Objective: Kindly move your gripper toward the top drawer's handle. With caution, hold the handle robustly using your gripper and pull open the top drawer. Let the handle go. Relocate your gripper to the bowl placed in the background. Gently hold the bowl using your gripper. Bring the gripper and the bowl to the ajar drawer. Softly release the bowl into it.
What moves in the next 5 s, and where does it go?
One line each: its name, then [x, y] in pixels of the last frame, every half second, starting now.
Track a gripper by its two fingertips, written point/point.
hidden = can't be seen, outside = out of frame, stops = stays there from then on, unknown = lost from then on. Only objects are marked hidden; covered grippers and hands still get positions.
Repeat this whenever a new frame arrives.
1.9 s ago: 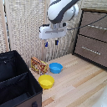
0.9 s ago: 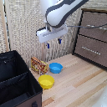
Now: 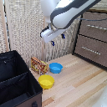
gripper: [63, 38]/[54, 44] [64, 36]/[56, 43] [65, 36]/[58, 43] [66, 35]/[61, 44] [66, 34]/[63, 43] [71, 29]/[68, 39] [81, 27]/[78, 37] [91, 25]/[87, 35] [101, 22]/[97, 32] [102, 23]/[99, 31] [98, 27]/[98, 28]

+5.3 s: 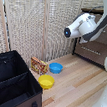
brown fabric drawer with metal handle: [96, 28] [94, 29] [92, 30] [90, 31] stops
gripper: [95, 28]/[95, 29] [91, 29]/[91, 30] [87, 31]/[87, 32] [82, 34]/[81, 35] [81, 33]/[79, 39] [73, 34]/[71, 43] [70, 40]/[66, 49] [68, 47]/[65, 56] [68, 53]/[65, 61] [69, 52]/[64, 59] [71, 47]/[65, 55]

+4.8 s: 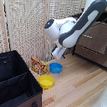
blue bowl: [56, 68] [56, 68] [56, 68] [56, 68] [56, 68] [56, 68] [56, 68] [56, 68] [56, 68] [55, 66] [52, 65]
gripper: [70, 49]/[65, 57] [72, 46]/[65, 54] [70, 52]/[63, 58] [69, 52]/[60, 57] [69, 53]/[59, 54] [70, 56]/[61, 57] [70, 62]/[61, 63] [69, 67]/[60, 68] [66, 68]/[60, 68] [62, 67]/[62, 67] [60, 65]/[59, 65]

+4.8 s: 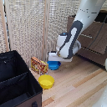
blue bowl: [53, 65] [50, 66] [42, 61] [43, 48] [46, 37] [52, 25] [57, 13] [64, 4] [76, 0] [88, 1] hidden
red and yellow snack box: [39, 66] [39, 66] [34, 69] [32, 74] stops
gripper: [61, 65]/[60, 65] [57, 65]/[57, 65] [49, 62]/[49, 62] [50, 49]/[50, 49] [54, 38]/[53, 38] [60, 27]/[59, 27] [65, 14]/[65, 14] [72, 4]/[72, 4] outside outside [103, 8]/[103, 8]

